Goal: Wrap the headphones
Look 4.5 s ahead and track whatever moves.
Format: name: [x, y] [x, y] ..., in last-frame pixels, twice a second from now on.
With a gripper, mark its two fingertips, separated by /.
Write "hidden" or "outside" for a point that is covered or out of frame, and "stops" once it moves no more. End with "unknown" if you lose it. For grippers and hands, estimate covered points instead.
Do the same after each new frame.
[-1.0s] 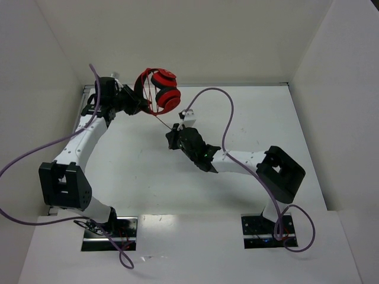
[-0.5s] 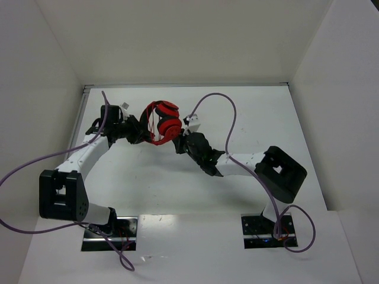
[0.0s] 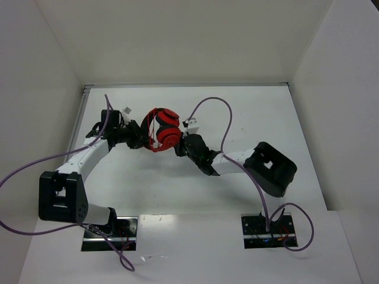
red and black headphones: [162, 130] [159, 138] [163, 135] [162, 135] [164, 134] [169, 135] [173, 142] stops
robot's left gripper: [153, 142]/[154, 141] [145, 150]/[146, 149] [147, 145]/[149, 145] [144, 146]/[146, 145] [144, 142]/[146, 142] [147, 138]/[149, 138] [149, 141]/[152, 142] [141, 141]/[159, 144] [137, 132]/[157, 135] [134, 148]/[153, 152]
robot's right gripper: [173, 143]/[175, 142] [171, 146]/[171, 146] [176, 146]/[177, 146] [180, 145]/[181, 145] [182, 143]/[183, 144] [188, 145]/[190, 145] [205, 144]/[209, 145] [202, 141]/[220, 142] [210, 137]/[229, 139] [209, 144]/[228, 144]

